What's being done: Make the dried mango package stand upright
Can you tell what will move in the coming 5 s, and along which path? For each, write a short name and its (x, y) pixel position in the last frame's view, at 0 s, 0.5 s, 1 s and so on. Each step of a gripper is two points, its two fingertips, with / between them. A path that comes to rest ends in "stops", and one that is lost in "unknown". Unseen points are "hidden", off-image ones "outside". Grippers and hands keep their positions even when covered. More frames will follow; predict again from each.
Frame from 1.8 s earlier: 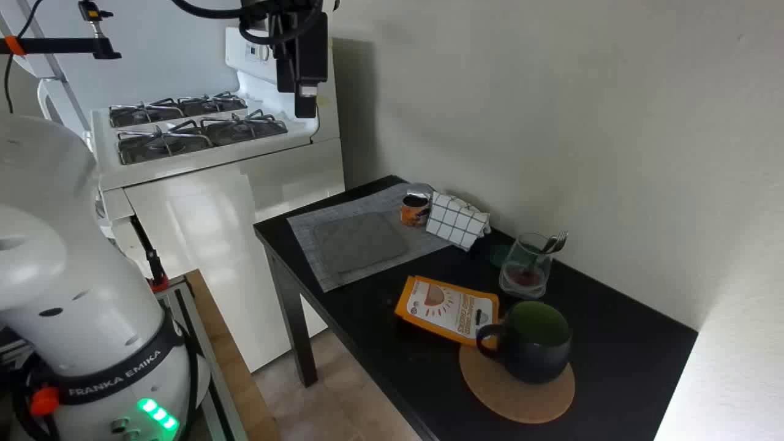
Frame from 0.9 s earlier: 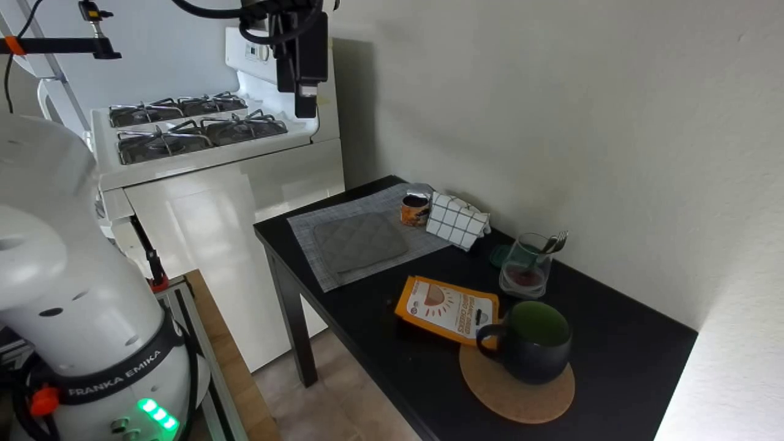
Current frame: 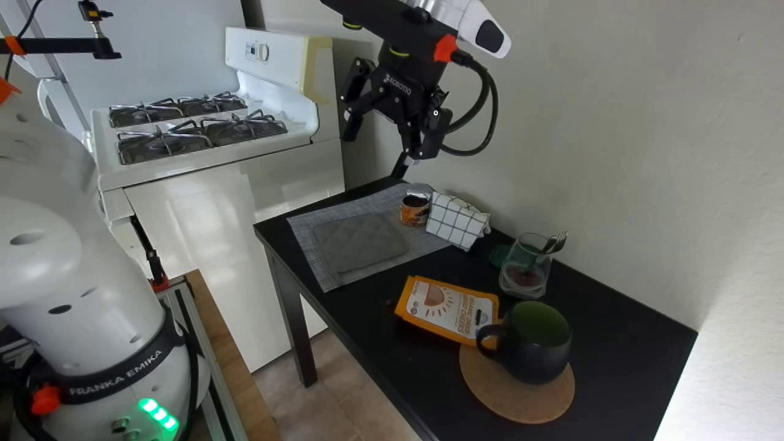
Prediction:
gripper: (395, 178)/(350, 144) (412, 189)/(365, 158) (433, 234)/(391, 203) (446, 222)/(403, 195) (463, 240)/(418, 222) (487, 272)/(440, 260) (494, 292)/(447, 278) (509, 305)/(462, 291) (514, 308)/(468, 297) (511, 320)/(472, 311) (503, 323)/(485, 319)

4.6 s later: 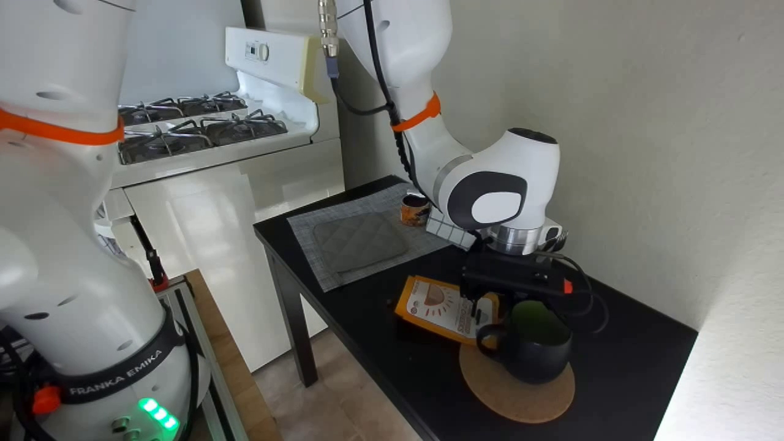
orange and white dried mango package: (447, 310) (444, 305) (442, 300) (433, 287) (405, 261) (354, 205) (345, 195) (369, 180) (357, 166) (374, 162) (379, 169)
gripper: (508, 322)/(474, 314) (500, 322)/(488, 320) (491, 317)/(490, 316) (473, 283)/(471, 283) (431, 234)/(429, 234) (371, 169)/(370, 170) (348, 162)/(347, 162) (373, 144)/(371, 145) (362, 135)/(361, 135) (373, 130)/(372, 131) (376, 146)/(375, 146)

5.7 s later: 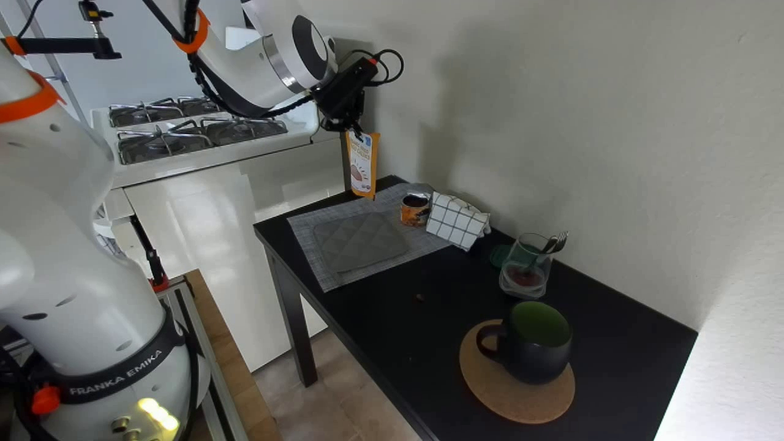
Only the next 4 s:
orange and white dried mango package: (363, 163) (360, 168) (359, 177) (359, 181) (357, 180) (354, 179) (352, 178) stops
gripper: (360, 133)/(359, 133) (355, 135)/(355, 135) (356, 152)/(355, 153) (351, 156)/(350, 157) (350, 152)/(350, 152) (350, 154)/(350, 155) (347, 155)/(346, 156) (345, 141)/(330, 151) (368, 98)/(341, 116)

